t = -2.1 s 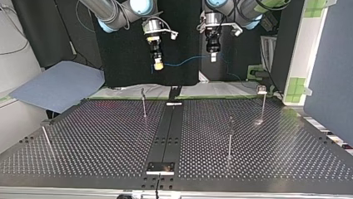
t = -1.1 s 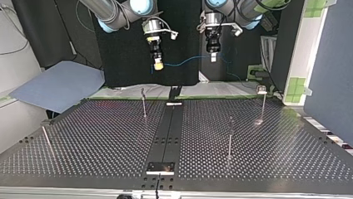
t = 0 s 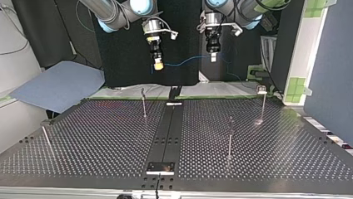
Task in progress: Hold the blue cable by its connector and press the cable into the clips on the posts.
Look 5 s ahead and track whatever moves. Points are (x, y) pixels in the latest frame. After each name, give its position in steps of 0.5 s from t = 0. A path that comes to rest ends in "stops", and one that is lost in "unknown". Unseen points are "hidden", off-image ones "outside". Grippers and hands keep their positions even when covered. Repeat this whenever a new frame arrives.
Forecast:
blue cable: (205, 57) (205, 57) (205, 57) (206, 56) (207, 54) (208, 52) (208, 52) (208, 52) (210, 59) (212, 67) (214, 76)
robot's left gripper: (213, 61) (213, 61) (213, 61) (213, 61) (216, 58) (216, 56) (216, 56) (215, 55) (219, 57) (222, 70) (228, 83)
robot's right gripper: (159, 65) (159, 65) (159, 65) (159, 65) (160, 60) (160, 59) (160, 59) (162, 60) (165, 67) (165, 73) (167, 82)

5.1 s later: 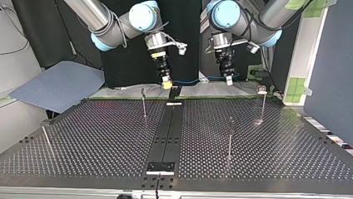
blue cable: (215, 78) (219, 83) (223, 88) (225, 94) (227, 100) (229, 104) (229, 104) (232, 111) (232, 115) (233, 117) (233, 120)
robot's left gripper: (230, 84) (236, 88) (243, 91) (248, 100) (249, 110) (256, 111) (248, 110) (248, 116) (248, 124) (248, 132) (248, 134)
robot's right gripper: (168, 83) (170, 90) (171, 101) (174, 105) (174, 106) (171, 110) (173, 111) (178, 118) (178, 122) (177, 123) (175, 126)

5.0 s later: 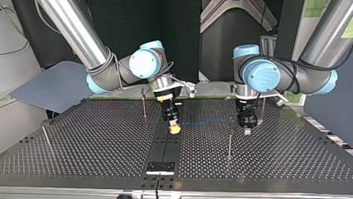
blue cable: (233, 120) (233, 124) (233, 127) (233, 127) (232, 127) (231, 125) stops
robot's left gripper: (248, 134) (248, 138) (250, 141) (256, 142) (254, 134) (245, 125) (233, 112) (230, 115) (230, 115) (217, 119) (217, 121)
robot's right gripper: (175, 126) (171, 131) (167, 133) (166, 133) (167, 132) (168, 131) stops

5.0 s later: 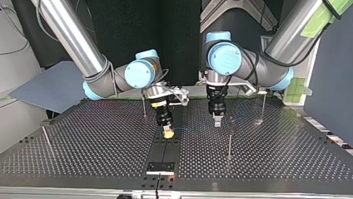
blue cable: (231, 122) (231, 123) (231, 123) (231, 124) (230, 125) (230, 125) (229, 125) (228, 124) (226, 122) (223, 120) (222, 120)
robot's left gripper: (217, 121) (218, 130) (220, 138) (224, 140) (223, 139) (221, 138) (220, 138) (216, 136) (204, 123) (199, 111) (194, 106)
robot's right gripper: (169, 130) (169, 130) (168, 130) (168, 130) (166, 131) (167, 130) (167, 130) (164, 131) (161, 121) (158, 107) (154, 98)

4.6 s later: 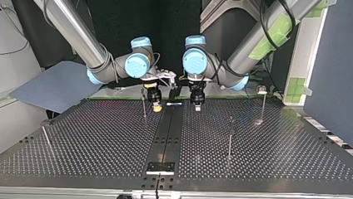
blue cable: (223, 120) (221, 120) (221, 122) (217, 121) (214, 119) (210, 119) (207, 117) (204, 115) (202, 113) (199, 119) (199, 119)
robot's left gripper: (198, 110) (193, 104) (188, 97) (179, 93) (173, 88) (162, 88) (159, 88) (155, 86) (157, 84) (151, 91) (151, 91)
robot's right gripper: (158, 105) (153, 96) (151, 86) (145, 80) (138, 82) (132, 82) (128, 83) (122, 85) (118, 89) (114, 91) (112, 93)

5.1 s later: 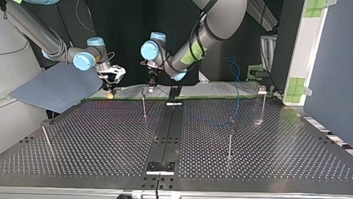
blue cable: (199, 118) (198, 122) (197, 126) (197, 125) (197, 126) (197, 127) (196, 128) (196, 127) (196, 126) stops
robot's left gripper: (151, 91) (150, 96) (148, 95) (150, 93) (151, 92) (149, 95) (148, 97) (149, 97) (151, 100) (154, 97) (155, 103)
robot's right gripper: (112, 93) (112, 95) (111, 95) (111, 95) (111, 96) (111, 95) (111, 96) (111, 97) (110, 99) (110, 99) (109, 103)

